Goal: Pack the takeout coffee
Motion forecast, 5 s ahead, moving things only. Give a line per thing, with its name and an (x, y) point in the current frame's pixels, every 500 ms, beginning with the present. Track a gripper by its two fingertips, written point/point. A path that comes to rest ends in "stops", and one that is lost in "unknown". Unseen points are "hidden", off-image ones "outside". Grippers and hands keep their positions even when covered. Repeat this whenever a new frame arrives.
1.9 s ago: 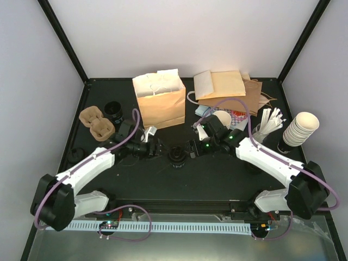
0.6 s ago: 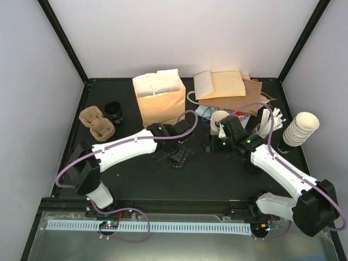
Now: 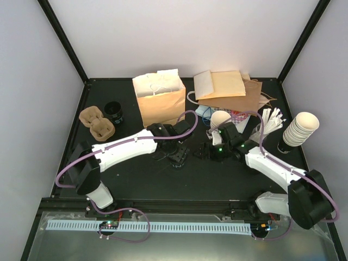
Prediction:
robot's left gripper: (169, 150)/(183, 157) (170, 151)/(184, 158) (170, 151)/(184, 159) (170, 151)/(184, 159) (169, 151)/(183, 159) (170, 151)/(184, 159) (170, 150)/(186, 159) (169, 147)/(188, 157) (137, 127)/(158, 132) (116, 134)/(136, 132) (116, 130)/(135, 128)
robot's right gripper: (193, 154)/(203, 156) (187, 156)/(195, 159) (187, 156)/(194, 159) (187, 158)/(193, 161) (186, 158)/(192, 160) (192, 152)/(200, 153) (196, 152)/(206, 152) (197, 147)/(210, 146) (191, 135)/(210, 130) (170, 150)/(188, 140) (169, 157)/(186, 147)

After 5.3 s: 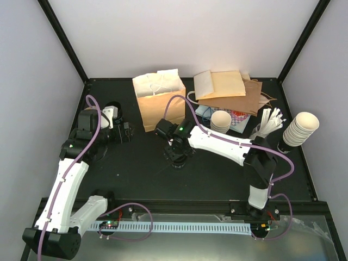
black lidded coffee cup: (177, 156) (177, 154) (176, 149) (191, 117) (197, 116) (199, 117) (200, 118) stops
robot's left gripper: (117, 129)/(135, 128) (117, 129)/(136, 127) (118, 125)/(136, 124) (120, 79)/(137, 80) (125, 77)/(140, 86) (142, 68)/(152, 77) (147, 64)/(156, 71) (134, 63)/(146, 75) (140, 71)/(149, 85) (149, 69)/(155, 76) (144, 62)/(151, 68)
robot's right gripper: (170, 159)/(185, 149) (170, 159)/(184, 150) (169, 151)/(183, 143) (186, 120)/(202, 114) (194, 119)/(210, 112) (198, 121)/(214, 114) stops

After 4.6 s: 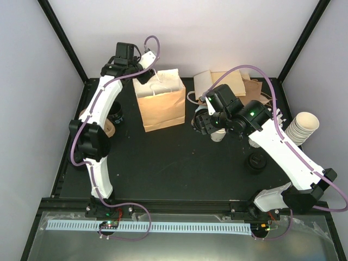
black lidded coffee cup: (200, 120) (200, 120) (199, 119) (199, 107) (199, 97) (191, 106) (181, 133) (180, 152) (183, 159) (178, 164) (172, 164)
open brown paper bag: (160, 100) (160, 100) (160, 100) (163, 101) (166, 104) (165, 118) (165, 131) (166, 148) (166, 155) (168, 158) (169, 157)
brown pulp cup carrier: hidden hidden hidden hidden (167, 114) (166, 123) (166, 132) (168, 142) (170, 150) stops
robot's left gripper: (149, 67)/(155, 73) (142, 61)/(150, 67) (144, 70)/(152, 77) (150, 75)/(150, 76) (156, 87)/(156, 87) (154, 103)/(154, 103) (154, 116)/(154, 116) (159, 137)/(159, 137) (158, 146)/(158, 146) stops
robot's right gripper: (199, 123)/(214, 117) (198, 123)/(214, 117) (197, 124)/(213, 118) (196, 119)/(211, 112) (198, 100)/(215, 94) (189, 103)/(205, 95) (181, 143)/(194, 131) (177, 164)/(188, 149) (177, 171)/(187, 156) (176, 180)/(183, 164) (173, 173)/(177, 157)

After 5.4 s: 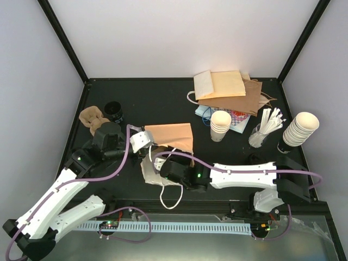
open brown paper bag: (168, 154) (168, 156) (168, 159) (169, 160) (169, 160) (170, 160) (174, 162) (178, 162) (179, 161) (177, 163) (176, 164)
brown pulp cup carrier: (170, 147) (172, 150) (173, 153) (174, 154) (174, 154) (174, 157) (178, 167) (180, 170) stops
robot's left gripper: (157, 146)/(158, 147) (158, 146)/(159, 147) (160, 146)/(160, 147) (161, 148)/(161, 148) (160, 148)/(161, 148) (160, 143)/(161, 144) (166, 138)/(167, 139) (173, 127)/(174, 128) (174, 129)/(175, 130) (172, 126)/(174, 127) (173, 129)/(174, 130)
robot's right gripper: (171, 165)/(175, 151) (168, 161)/(172, 146) (163, 163)/(167, 148) (163, 165)/(165, 150) (163, 162)/(165, 147) (163, 164)/(165, 149) (167, 177)/(170, 161) (170, 176)/(174, 162) (169, 180)/(173, 165) stops

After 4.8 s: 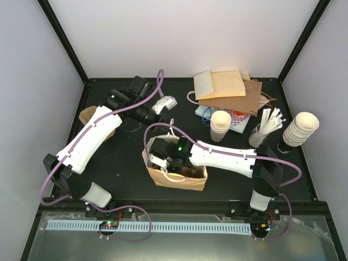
black lidded coffee cup: hidden hidden hidden hidden (182, 170) (182, 170) (182, 170) (183, 169) (177, 162) (167, 150) (167, 152)
open brown paper bag: (176, 164) (177, 164) (177, 164) (176, 165) (189, 170) (192, 170) (193, 169) (194, 168) (188, 159) (177, 146) (175, 155)
brown pulp cup carrier: (180, 172) (180, 172) (180, 172) (179, 172) (191, 175) (194, 175) (194, 175) (194, 174) (189, 166) (179, 152) (178, 155)
robot's left gripper: (173, 129)/(174, 130) (173, 126)/(175, 127) (173, 129)/(174, 130) (171, 129)/(173, 130) (167, 124)/(168, 125) (167, 124)/(169, 126) (166, 125)/(172, 133) (178, 126)/(182, 146) (183, 136)/(183, 136) (166, 122)/(166, 122) (159, 133)/(159, 133)
robot's right gripper: (168, 179)/(172, 165) (167, 176)/(173, 163) (168, 176)/(173, 162) (165, 172)/(173, 151) (168, 162)/(178, 140) (166, 158)/(177, 136) (170, 146)/(184, 122) (196, 125)/(220, 108) (205, 126)/(229, 112) (200, 128)/(223, 113) (191, 146)/(210, 129)

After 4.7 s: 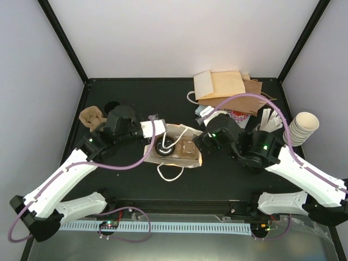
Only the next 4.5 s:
black lidded coffee cup: (165, 146) (169, 158) (172, 162) (168, 150) (161, 139) hidden hidden hidden hidden hidden
open brown paper bag: (174, 146) (175, 164) (179, 168) (179, 147) (168, 123) (162, 106) (155, 89) (146, 88) (144, 88) (143, 88)
brown pulp cup carrier: (176, 148) (180, 161) (183, 164) (179, 148) (170, 129) (162, 112) (155, 94) hidden hidden hidden
robot's left gripper: (160, 125)/(160, 125) (160, 147)/(160, 148) (162, 159)/(162, 159) (157, 133)/(157, 133) (149, 99)/(149, 99) (142, 81)/(142, 81) (137, 79)/(140, 79) (127, 73)/(144, 75) (116, 68)/(135, 70) (121, 100)/(138, 100)
robot's right gripper: (195, 135)/(216, 120) (192, 152)/(209, 133) (190, 152)/(205, 133) (198, 136)/(220, 121) (203, 132)/(227, 120) (208, 132)/(232, 121) (211, 132)/(235, 124) (210, 142)/(231, 130) (205, 143)/(225, 130) (199, 127)/(220, 117)

